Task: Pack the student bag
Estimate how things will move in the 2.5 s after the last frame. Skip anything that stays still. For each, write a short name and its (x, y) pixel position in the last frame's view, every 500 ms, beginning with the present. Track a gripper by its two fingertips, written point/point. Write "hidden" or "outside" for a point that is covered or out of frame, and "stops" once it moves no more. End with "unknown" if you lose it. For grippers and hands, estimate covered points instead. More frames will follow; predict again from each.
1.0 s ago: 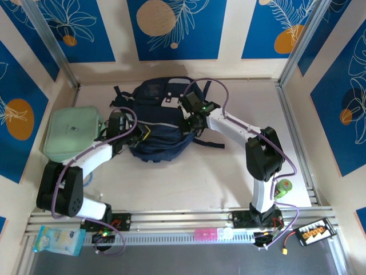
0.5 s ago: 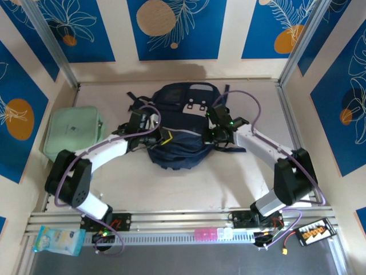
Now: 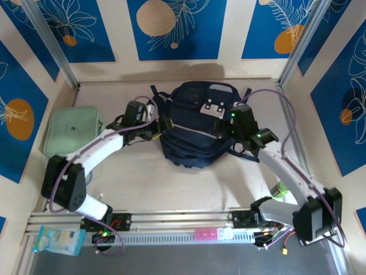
left gripper: (166, 118)/(172, 125) (105, 126)/(132, 125) (103, 135)/(132, 135) (103, 131)/(131, 135) (105, 129)/(133, 134) (105, 127)/(133, 132)
right gripper: (219, 136)/(228, 124) (252, 127)/(273, 133) (246, 136)/(270, 146) (239, 128)/(264, 135) (233, 127)/(259, 132) (234, 125)/(260, 130)

